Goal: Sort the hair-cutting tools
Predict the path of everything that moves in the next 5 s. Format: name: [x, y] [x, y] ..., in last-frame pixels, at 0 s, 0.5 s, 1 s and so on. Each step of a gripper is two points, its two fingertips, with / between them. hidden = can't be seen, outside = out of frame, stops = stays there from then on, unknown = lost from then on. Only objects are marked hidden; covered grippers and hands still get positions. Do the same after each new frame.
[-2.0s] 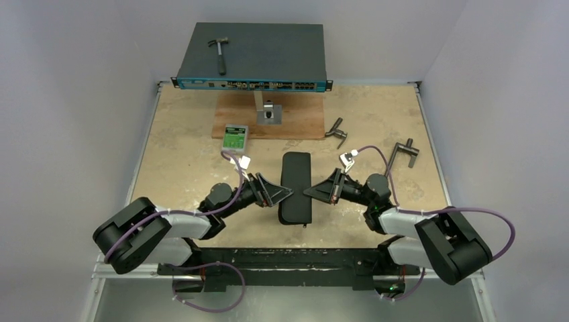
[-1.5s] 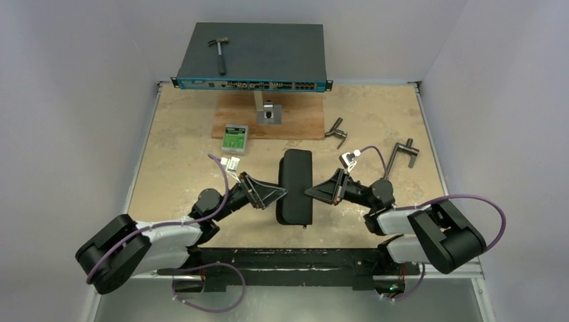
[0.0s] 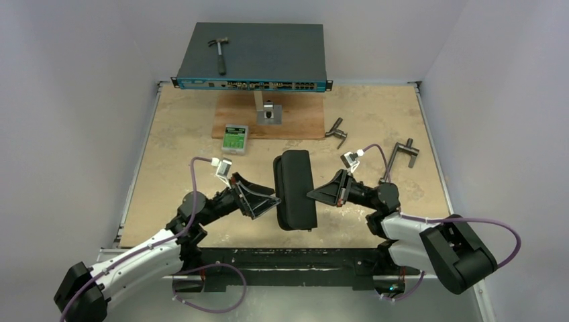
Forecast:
robot's left gripper: [274, 190]/[280, 199] [282, 188]/[288, 196] [285, 183]/[291, 192] [295, 183]/[301, 191] [300, 185]/[301, 186] [293, 187]/[294, 188] [303, 196]/[302, 197] [304, 197]/[302, 203] [300, 202]/[300, 204] [297, 203]/[298, 204] [306, 197]/[306, 198]
robot's right gripper: [307, 193]/[307, 193] [308, 193]/[307, 193] [308, 192]/[307, 192] [306, 188]/[305, 188] [303, 186]/[304, 185] [303, 184]/[302, 179] [299, 178]/[296, 173] [291, 177]/[291, 177] [291, 174]/[291, 174] [293, 172]/[293, 170] [289, 181]/[288, 179]

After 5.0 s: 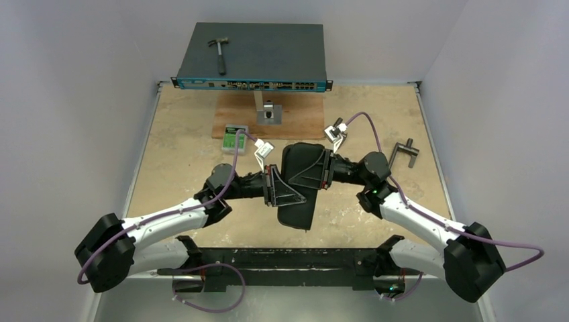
black zippered case: [300, 186] [303, 175] [305, 164] [307, 154] [306, 149] [305, 144] [305, 139] [307, 137] [307, 137] [305, 141] [299, 151]
robot's left gripper: [306, 197]/[306, 198] [288, 184]/[295, 194] [265, 193]/[283, 207] [272, 189]/[291, 203] [275, 179]/[294, 194] [282, 175]/[296, 187] [285, 175]/[293, 182] [286, 175]/[294, 181] [290, 178]/[290, 179] [276, 178]/[277, 179] [269, 176]/[270, 177]
robot's right gripper: [289, 180]/[288, 179] [290, 172]/[290, 171] [296, 148]/[297, 149] [299, 142]/[300, 144] [294, 130]/[297, 131] [294, 127]/[296, 128] [294, 126]/[297, 127] [296, 125]/[298, 125] [296, 124]/[299, 124] [295, 129]/[298, 129] [289, 140]/[292, 140]

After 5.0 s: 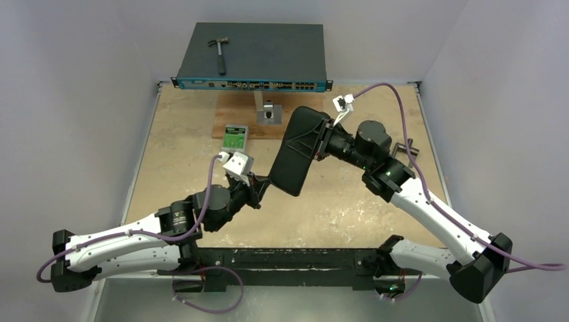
black zippered case: [299, 151] [301, 162] [305, 185] [303, 189] [301, 187] [294, 181] [289, 171] [285, 165] [286, 165] [294, 150] [298, 147]
robot's left gripper: [269, 176]/[270, 177] [265, 175]/[266, 176] [266, 163]/[267, 164] [271, 175]/[285, 194] [292, 192]/[297, 209] [297, 200]/[298, 202] [289, 187]/[290, 189] [293, 183]/[293, 186] [256, 172]/[268, 191] [256, 179]/[273, 200] [269, 180]/[287, 200]
robot's right gripper: [288, 141]/[291, 141] [288, 156]/[291, 154] [293, 180]/[295, 178] [292, 187]/[293, 184] [290, 186]/[289, 182] [289, 186]/[288, 179] [292, 191]/[289, 182] [290, 184]/[288, 181] [292, 185]/[290, 181] [289, 155]/[292, 152] [302, 164]/[307, 160]

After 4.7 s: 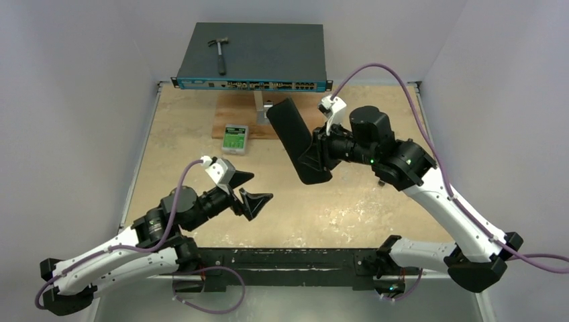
black zippered case: [299, 141] [297, 152] [294, 155] [293, 156] [293, 157] [293, 159] [293, 166] [296, 177] [300, 186] [300, 190] [299, 193]
robot's left gripper: [255, 174]/[273, 193] [285, 184]/[301, 207] [291, 178]/[303, 194] [293, 181]/[298, 187] [290, 178]/[297, 186] [292, 181]/[293, 182] [279, 176]/[279, 176] [268, 170]/[269, 171] [263, 164]/[264, 165] stops
robot's right gripper: [301, 157]/[306, 153] [300, 168]/[304, 164] [296, 171]/[300, 168] [294, 172]/[299, 169] [295, 173]/[299, 170] [294, 174]/[299, 170] [296, 181]/[300, 178] [302, 194]/[305, 190] [304, 201]/[307, 197] [304, 207]/[307, 202] [304, 211]/[307, 206]

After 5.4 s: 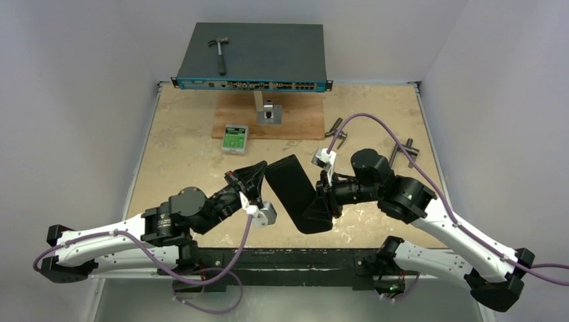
black zippered case: [299, 194] [301, 200] [299, 208] [299, 210] [299, 210] [298, 209] [290, 201] [261, 168] [255, 145] [260, 129] [261, 126]
robot's left gripper: [267, 162]/[268, 163] [228, 143]/[249, 161] [225, 150]/[249, 177] [273, 173]/[277, 194] [282, 181]/[279, 198] [287, 195]/[286, 199] [280, 189]/[281, 195] [250, 165]/[253, 169] [207, 129]/[209, 131] [240, 128]/[240, 130] [241, 125]/[242, 127]
robot's right gripper: [303, 213]/[305, 208] [305, 218]/[307, 214] [305, 226]/[306, 221] [305, 229]/[306, 223] [304, 228]/[304, 222] [302, 226]/[302, 220] [298, 223]/[300, 209] [295, 188]/[308, 166] [289, 179]/[294, 162] [279, 158]/[275, 145] [283, 149]/[274, 139]

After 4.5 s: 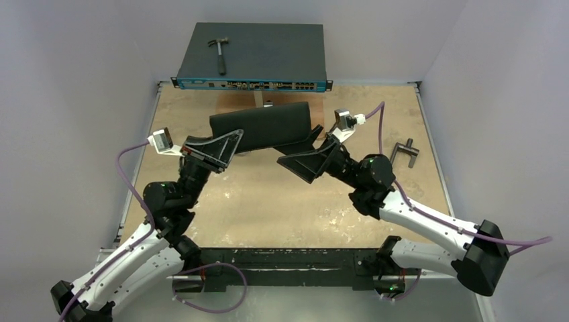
black zippered case: [260, 128] [261, 126] [261, 123] [262, 122] [265, 127] [269, 130] [271, 134] [276, 135] [286, 131] [288, 134] [288, 135]
robot's left gripper: [240, 128]/[241, 129] [241, 125]/[242, 127] [237, 122]/[238, 124] [242, 122]/[243, 124] [246, 127]/[246, 129] [252, 132]/[252, 134] [259, 138]/[259, 141] [234, 144]/[245, 155] [221, 156]/[243, 173] [242, 154]/[263, 179] [253, 157]/[270, 177]
robot's right gripper: [279, 157]/[275, 143] [283, 150]/[274, 139] [282, 154]/[274, 143] [278, 152]/[271, 142] [274, 142]/[270, 136] [279, 142]/[276, 138] [285, 132]/[283, 129] [294, 134]/[293, 132] [303, 126]/[303, 124] [294, 133]/[297, 132] [296, 134]/[299, 133]

